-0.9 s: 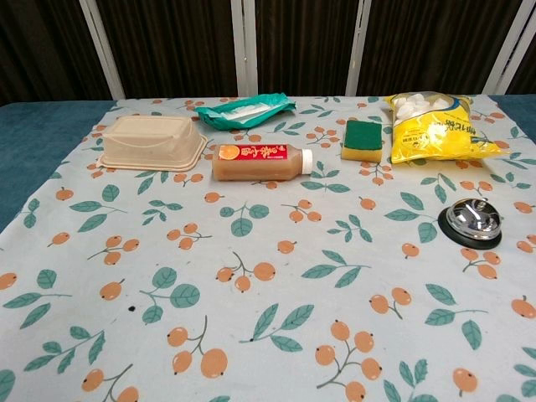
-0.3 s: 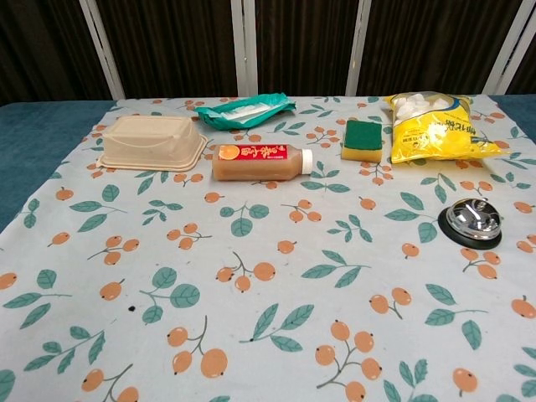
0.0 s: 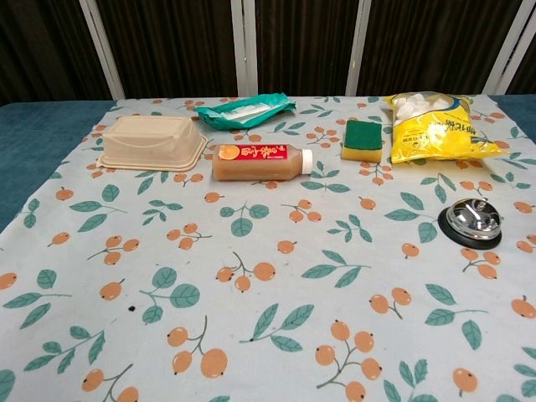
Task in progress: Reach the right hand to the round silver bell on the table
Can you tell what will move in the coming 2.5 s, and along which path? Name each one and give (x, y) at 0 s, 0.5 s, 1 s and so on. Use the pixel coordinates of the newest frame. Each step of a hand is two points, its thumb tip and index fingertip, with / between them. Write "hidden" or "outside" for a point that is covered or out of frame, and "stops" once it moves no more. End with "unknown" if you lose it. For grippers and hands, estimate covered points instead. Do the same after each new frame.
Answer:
five-fingered robot hand: outside (533, 146)/(506, 116) (486, 181)/(438, 153) (450, 203)/(403, 178) (449, 171)/(399, 144) outside

